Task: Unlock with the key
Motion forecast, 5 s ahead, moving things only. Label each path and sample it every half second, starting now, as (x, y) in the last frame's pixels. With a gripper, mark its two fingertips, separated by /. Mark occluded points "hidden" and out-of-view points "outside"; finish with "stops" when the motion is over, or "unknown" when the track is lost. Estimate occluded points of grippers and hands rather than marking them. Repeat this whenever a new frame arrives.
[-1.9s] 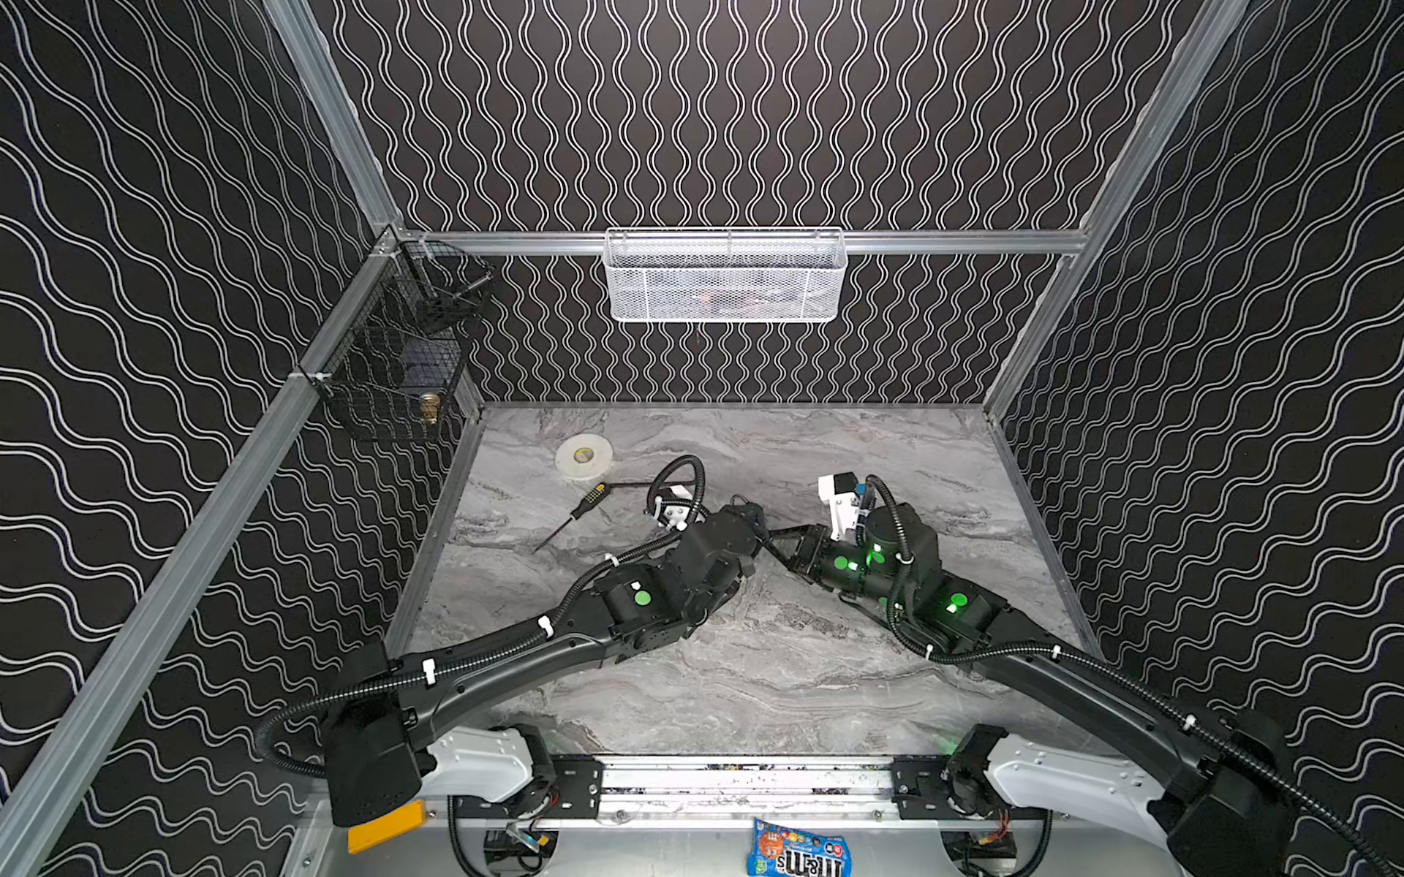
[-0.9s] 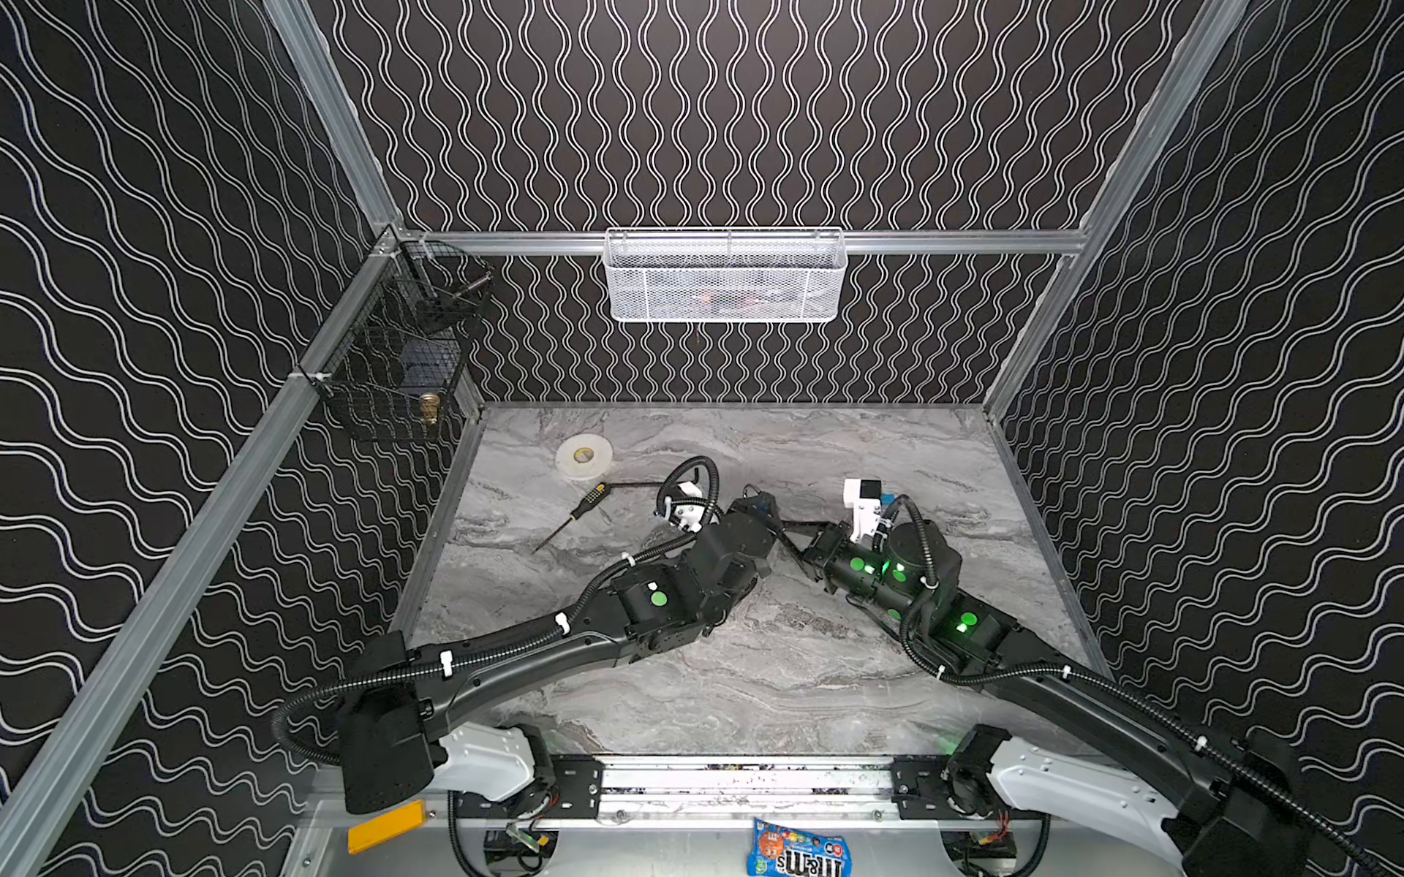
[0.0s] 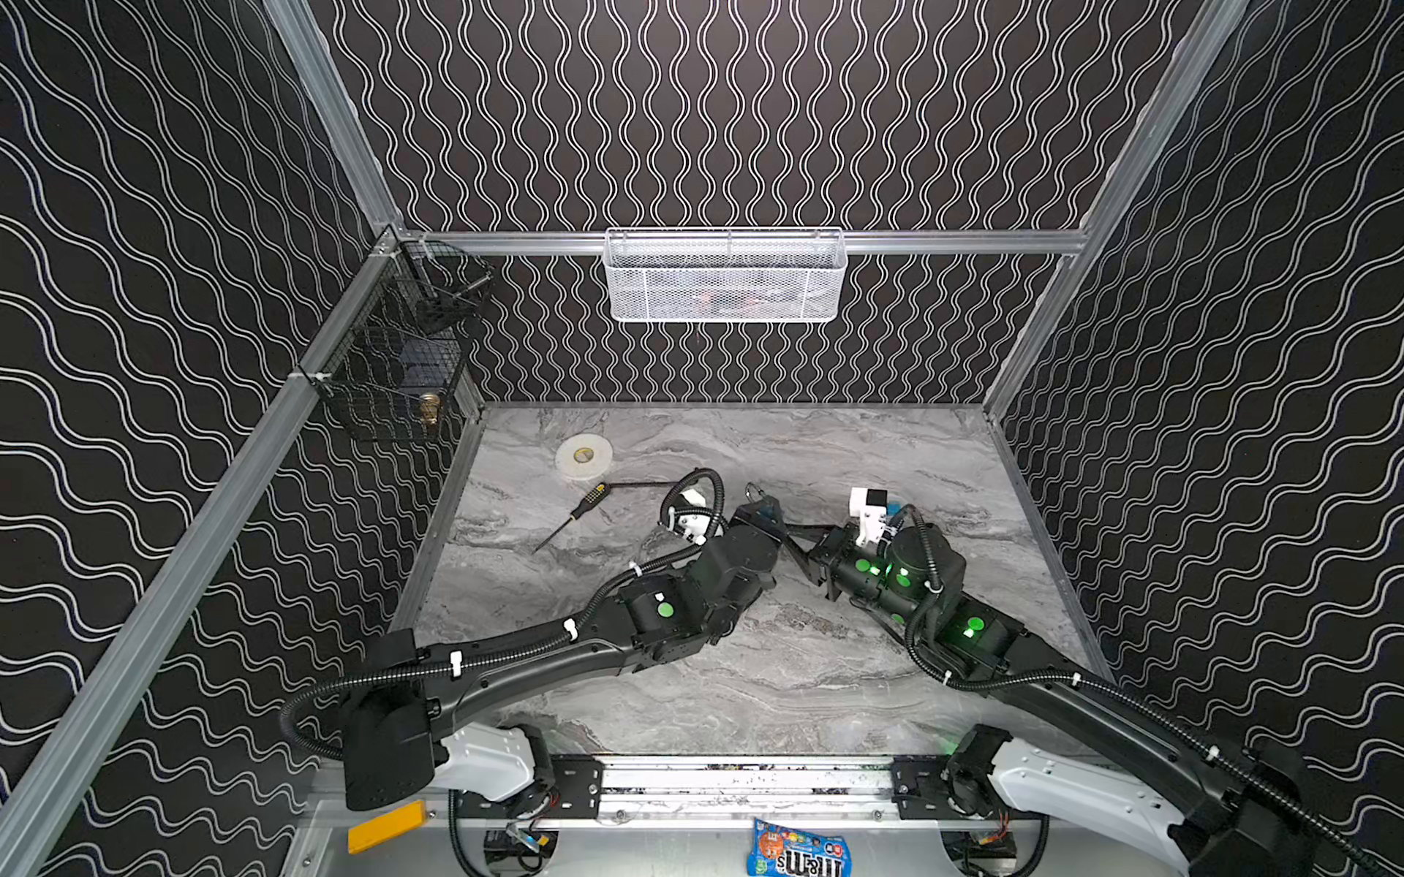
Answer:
blue padlock: (763, 504) (759, 506) (753, 506) (742, 514) (725, 542) (736, 552) (739, 553) (739, 554) (743, 555) (749, 555) (769, 575)
robot's left gripper: (768, 521)/(778, 503) (764, 523)/(773, 505) (761, 523)/(774, 507) (744, 524)/(761, 509) (711, 543)/(735, 548) (720, 548)/(741, 562) (727, 544)/(748, 559) (725, 545)/(746, 560) (723, 547)/(744, 562) (726, 547)/(747, 561) (744, 568)/(763, 583)
robot's right gripper: (778, 528)/(778, 528) (775, 530)/(776, 531) (780, 531)/(783, 534) (786, 528)/(799, 538) (793, 517)/(824, 524) (767, 521)/(800, 520) (742, 522)/(778, 519) (747, 516)/(789, 513) (755, 524)/(798, 519) (771, 533)/(816, 528) (816, 540)/(863, 543)

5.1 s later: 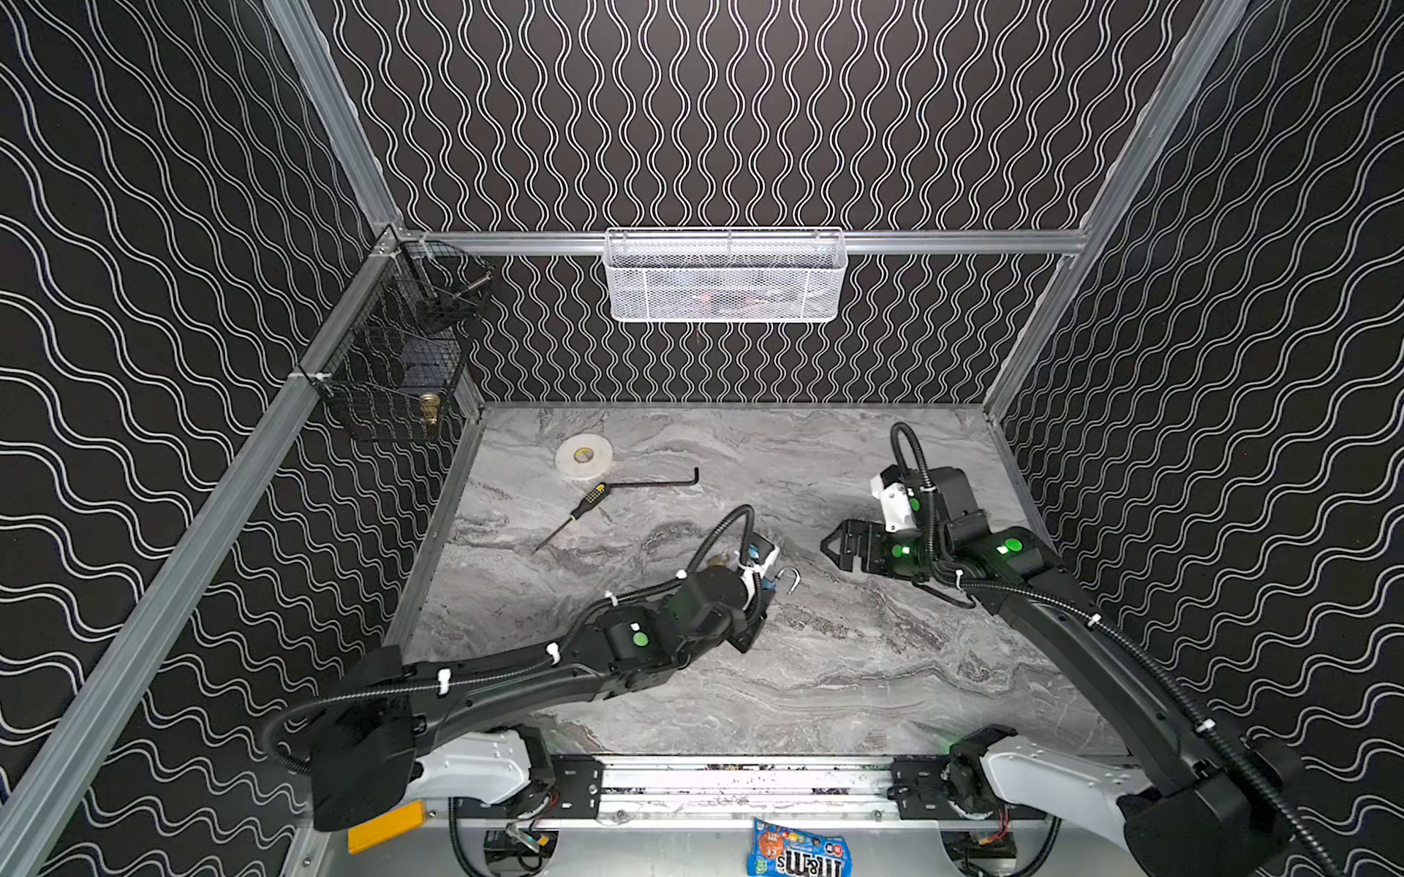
blue padlock: (774, 581) hidden hidden hidden hidden hidden (798, 656) stops
robot's left gripper: (753, 578)/(773, 594) (775, 625)/(793, 641) (775, 638)/(792, 654) (784, 642)/(800, 658) (782, 640)/(804, 662) (781, 632)/(814, 664) (760, 590)/(809, 619) (669, 548)/(728, 555) (611, 566)/(671, 558) (584, 591)/(644, 575) (572, 598)/(631, 578)
robot's right gripper: (824, 546)/(872, 551) (855, 574)/(901, 592) (867, 575)/(909, 600) (867, 574)/(908, 598) (867, 575)/(908, 600) (867, 575)/(907, 601) (867, 552)/(907, 574) (796, 557)/(839, 564) (717, 561)/(752, 559) (676, 569)/(698, 565) (669, 573)/(685, 569)

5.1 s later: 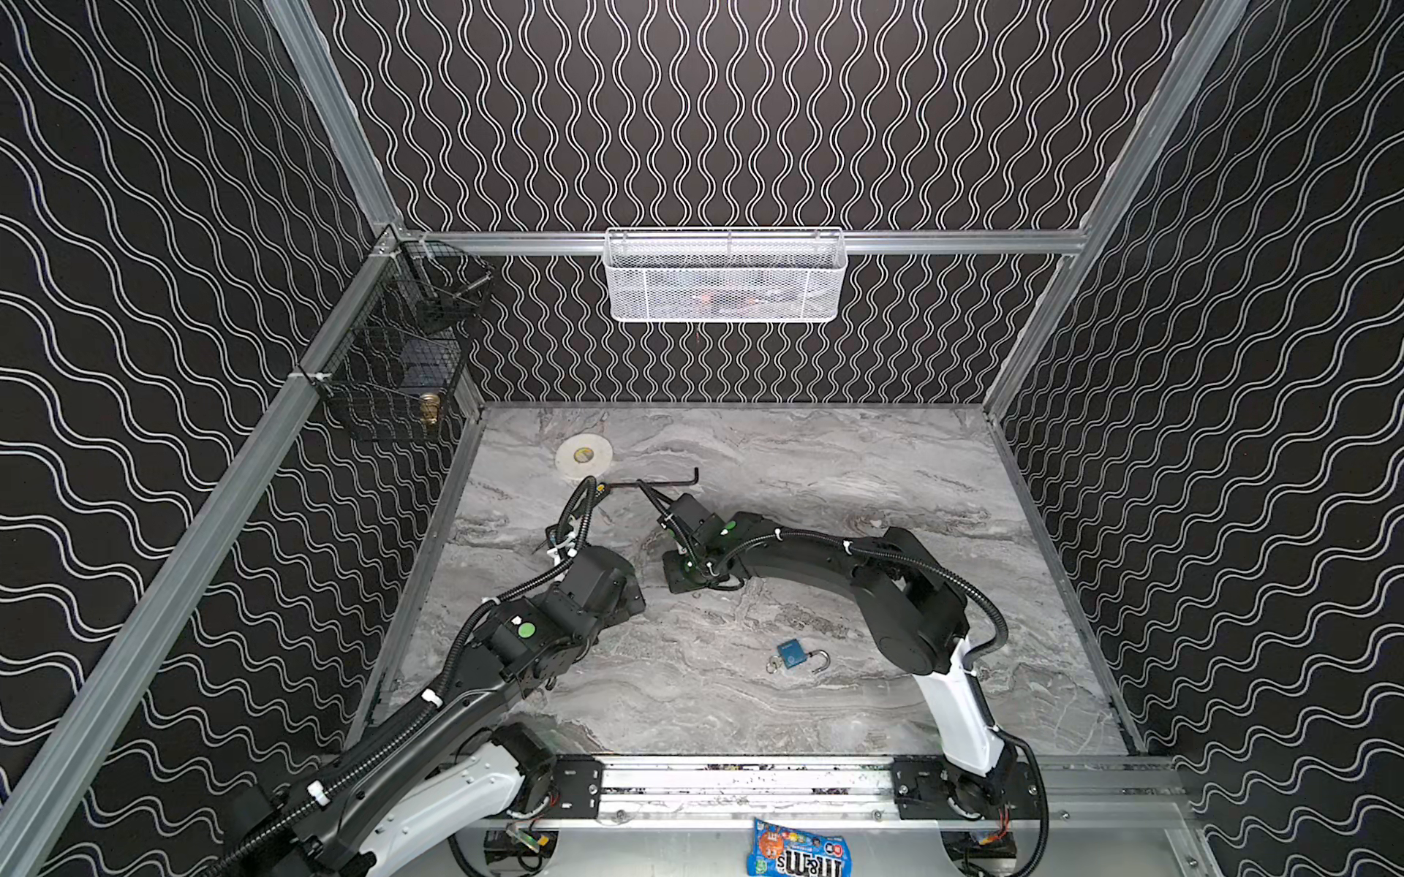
robot's left gripper: (570, 599)/(629, 578) (569, 602)/(628, 580) (569, 602)/(627, 580) (572, 598)/(630, 575) (582, 585)/(637, 559) (619, 569)/(663, 536) (694, 561)/(731, 529) (729, 541)/(756, 507) (737, 531)/(753, 494) (732, 528)/(743, 492) (723, 525)/(731, 496)
robot's right gripper: (671, 573)/(686, 569) (673, 571)/(682, 569) (675, 568)/(677, 568) (678, 557)/(678, 557) (699, 537)/(699, 537) (728, 533)/(728, 533) (761, 544)/(761, 544) (755, 538)/(755, 538) (736, 532)/(736, 532) stops

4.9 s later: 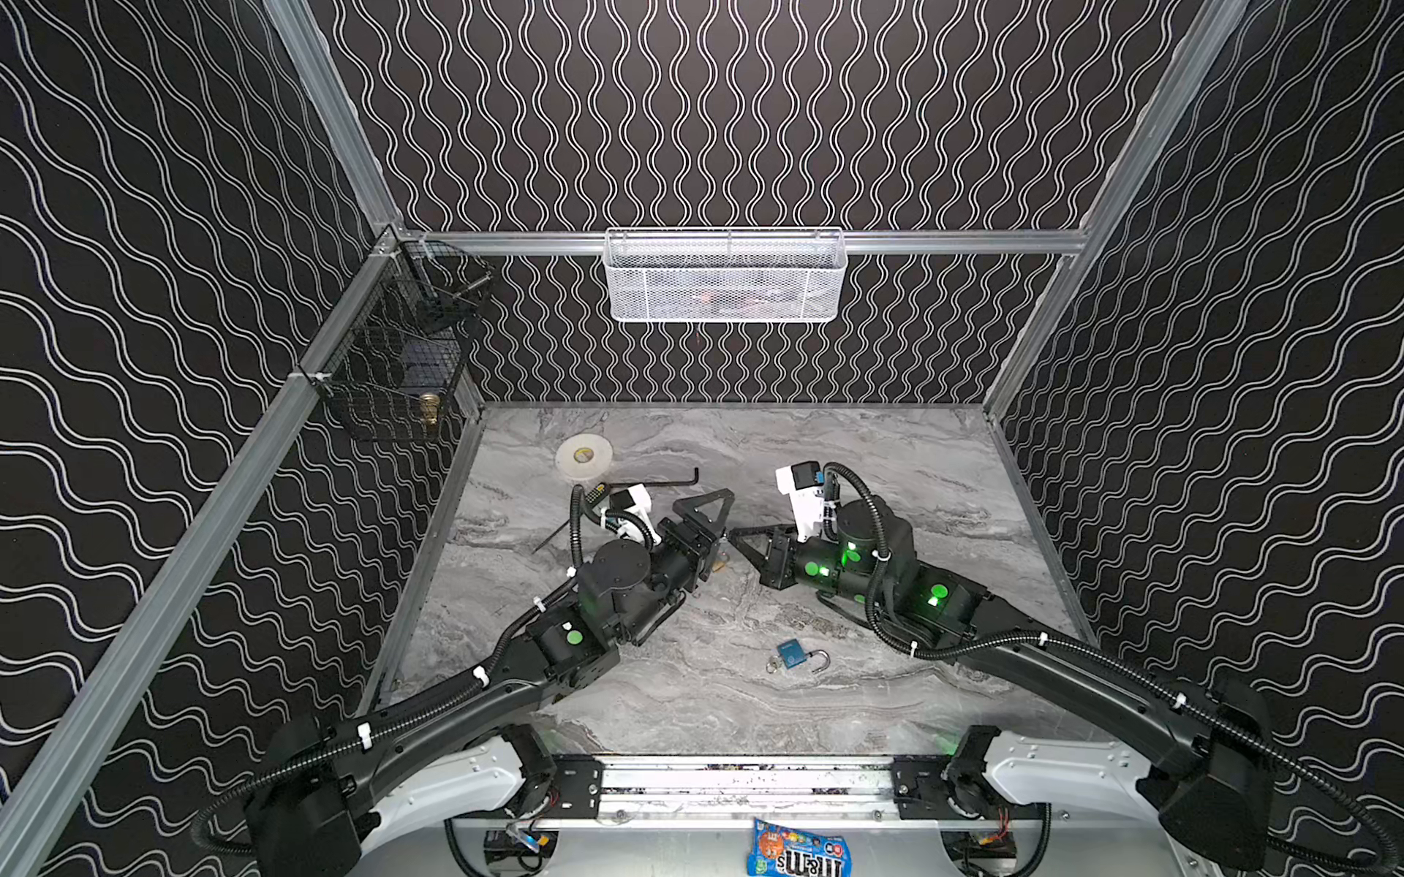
robot's left gripper: (723, 525)/(732, 494) (724, 524)/(731, 499) (724, 520)/(728, 505) (724, 519)/(725, 513) (724, 517)/(724, 516) (710, 502)/(710, 502) (725, 495)/(726, 494) (733, 492)/(734, 492) stops
robot's right gripper: (731, 535)/(731, 535) (729, 539)/(729, 539) (729, 542)/(729, 542) (733, 538)/(733, 538) (734, 540)/(734, 539) (740, 522)/(755, 513) (743, 519)/(751, 516) (734, 516)/(739, 514) stops

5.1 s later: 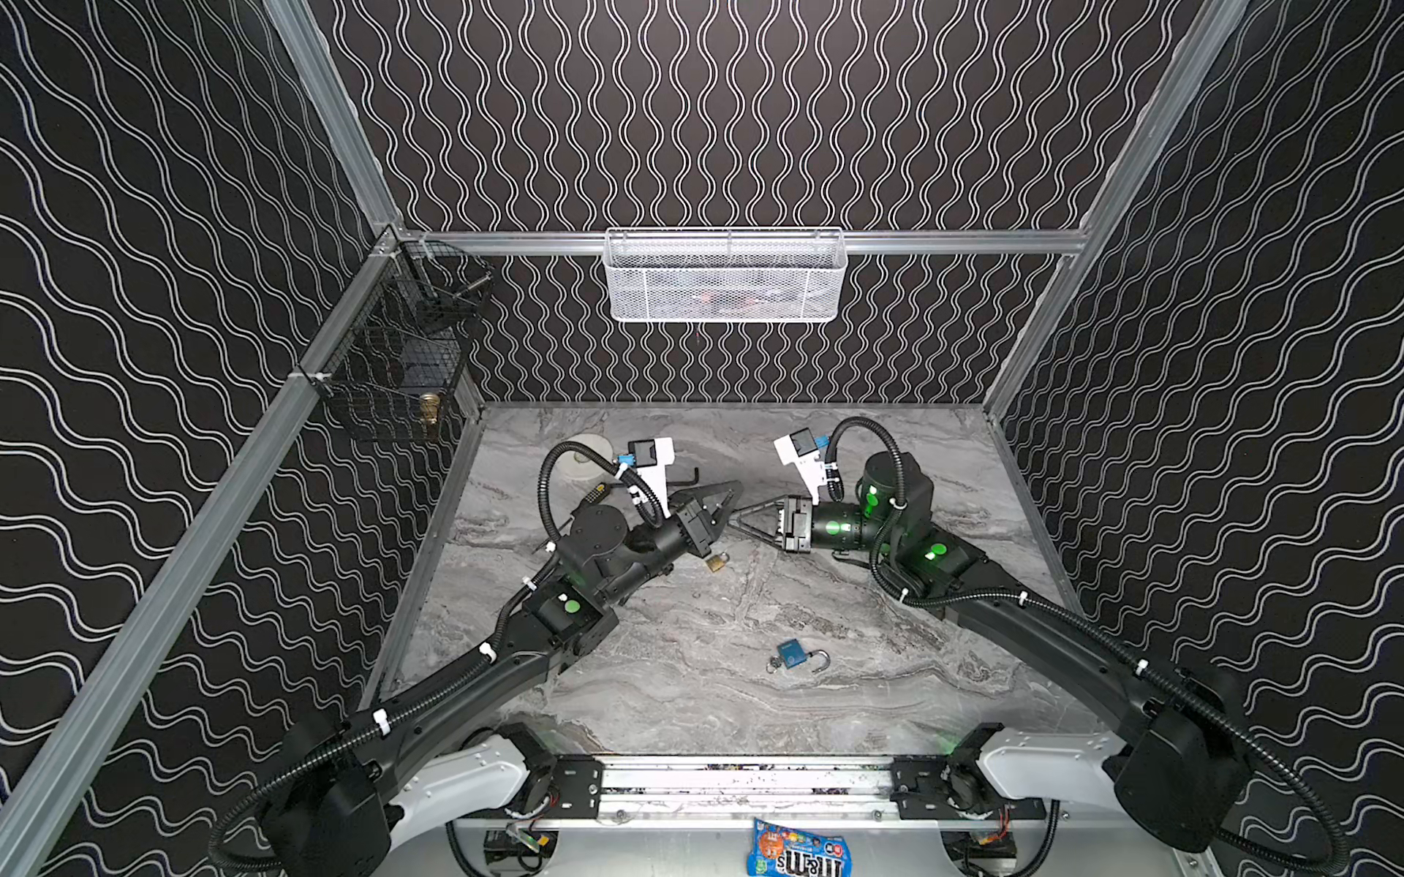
small silver key: (728, 513) (726, 513) (735, 512) (745, 511) (770, 563) (786, 578) stops
robot's left gripper: (741, 487)/(742, 487) (742, 487)/(743, 487) (743, 484)/(744, 484) (716, 477)/(746, 478) (693, 514)/(739, 516) (698, 535)/(742, 544) (707, 546)/(751, 557) (706, 556)/(751, 564) (712, 569)/(757, 574) (708, 557)/(751, 560) (712, 560)/(744, 562)
robot's right gripper: (730, 519)/(731, 518) (729, 521)/(729, 520) (730, 519)/(730, 519) (747, 521)/(747, 521) (772, 570)/(773, 570) (787, 582)/(788, 582) stops

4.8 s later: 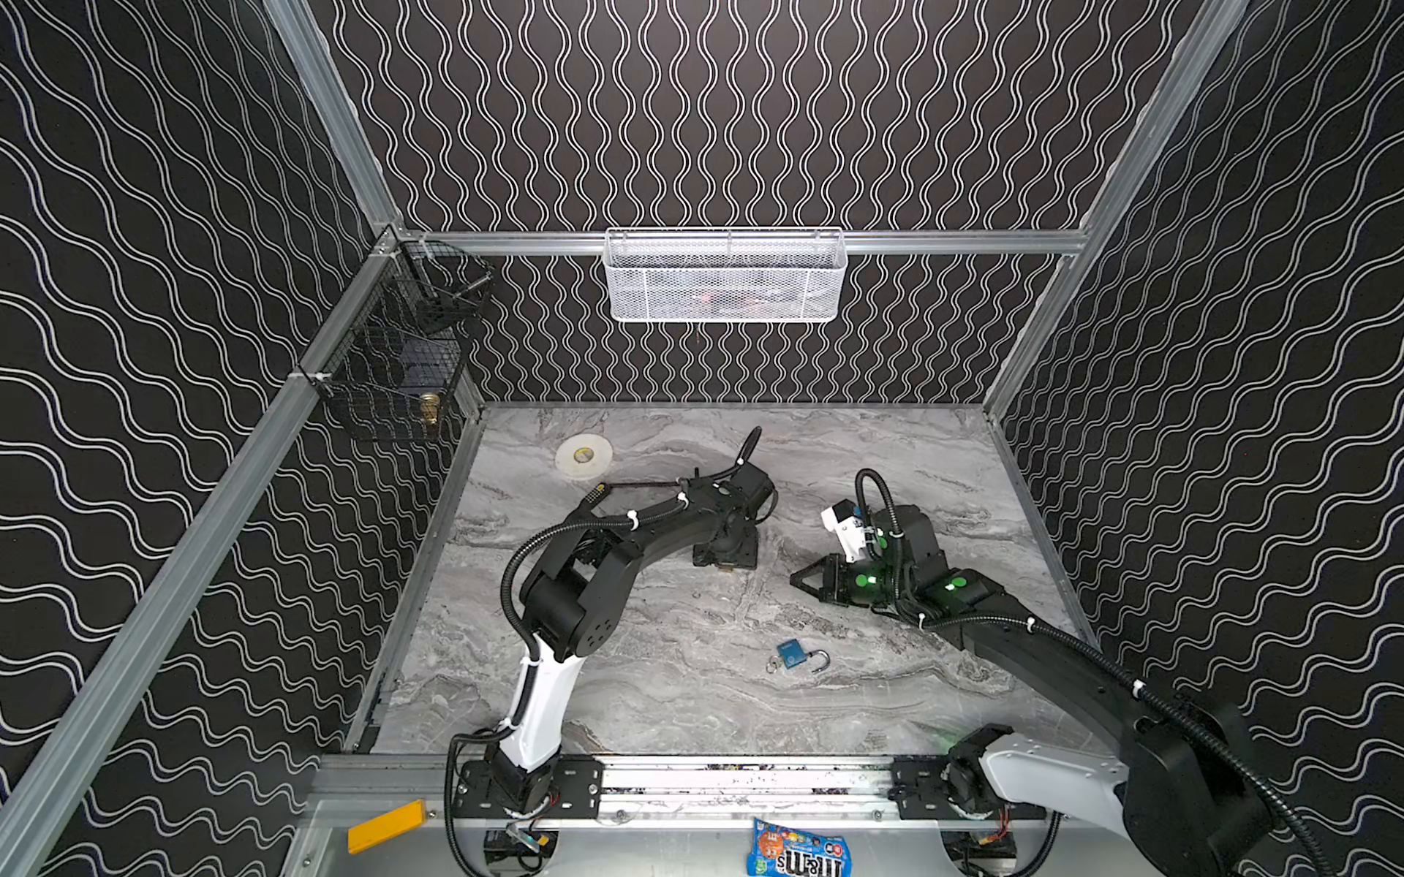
small silver key: (788, 574) (788, 574) (788, 574) (788, 574) (788, 574) (791, 578) (777, 589) (748, 594) (737, 592) hidden hidden
robot's right gripper: (792, 576)/(792, 576) (792, 576)/(792, 576) (791, 577)/(792, 577) (790, 578)/(791, 578) (790, 578)/(790, 578) (795, 579)/(795, 579) (779, 604)/(780, 604) (749, 595)/(749, 595) (740, 593)/(740, 593) stops

